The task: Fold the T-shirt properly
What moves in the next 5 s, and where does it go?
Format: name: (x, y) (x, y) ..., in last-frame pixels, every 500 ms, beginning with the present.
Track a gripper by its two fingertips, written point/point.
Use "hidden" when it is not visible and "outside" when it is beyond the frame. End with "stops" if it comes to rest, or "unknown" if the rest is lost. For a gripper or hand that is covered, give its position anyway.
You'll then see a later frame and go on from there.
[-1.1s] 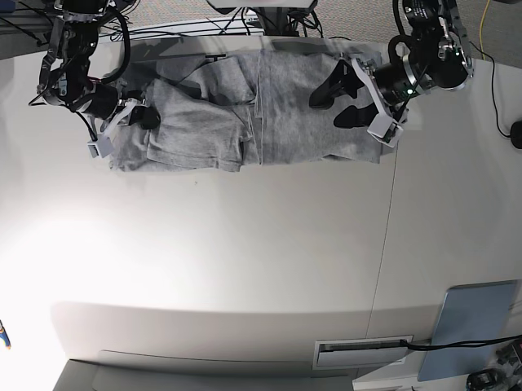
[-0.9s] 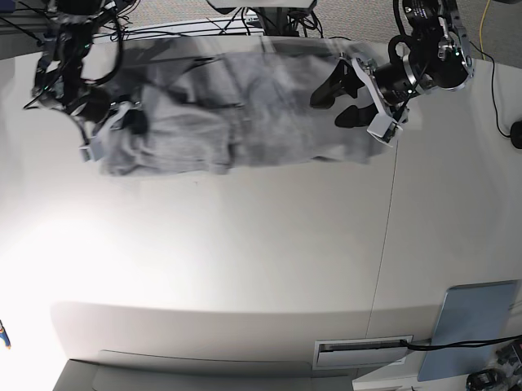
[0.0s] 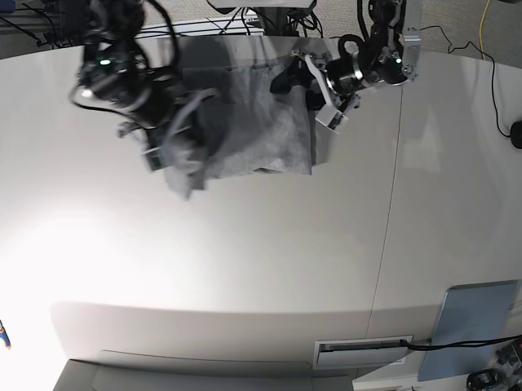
grey T-shirt with black lettering: (237, 123) (249, 125) (255, 125) (267, 125) (267, 125) (266, 126) (263, 135) (264, 149) (268, 163) stops
robot's left gripper: (297, 108)/(276, 93) (293, 110)/(272, 95) (293, 110)/(272, 95) (333, 115)/(311, 98) (372, 114)/(350, 99) (288, 67)/(287, 66) (294, 66)/(294, 66) (323, 133)/(323, 133) (342, 176)/(341, 176) (345, 190)/(344, 190) (346, 192)/(345, 192)
robot's right gripper: (206, 134)/(202, 136) (274, 136)/(270, 137) (322, 120)/(304, 133) (297, 134)/(278, 147) (220, 167)/(198, 173) (199, 198)/(198, 198) (186, 192)/(185, 192) (185, 158)/(184, 159) (199, 116)/(198, 117) (171, 141)/(171, 141) (199, 143)/(198, 143)

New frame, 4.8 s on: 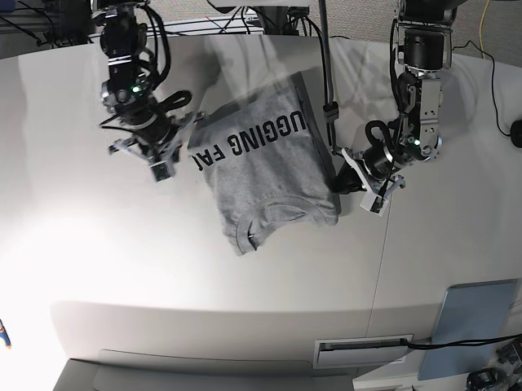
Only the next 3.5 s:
robot's left gripper: (345, 191)/(345, 191) (349, 194)/(348, 194) (370, 190)/(370, 190) (394, 140)/(393, 140) (420, 84)/(420, 84) (394, 13)/(394, 13) outside outside
robot's right gripper: (174, 157)/(173, 157) (221, 126)/(220, 126) (182, 108)/(182, 108) (119, 104)/(118, 104) (101, 51)/(100, 51) (113, 1)/(112, 1) outside outside

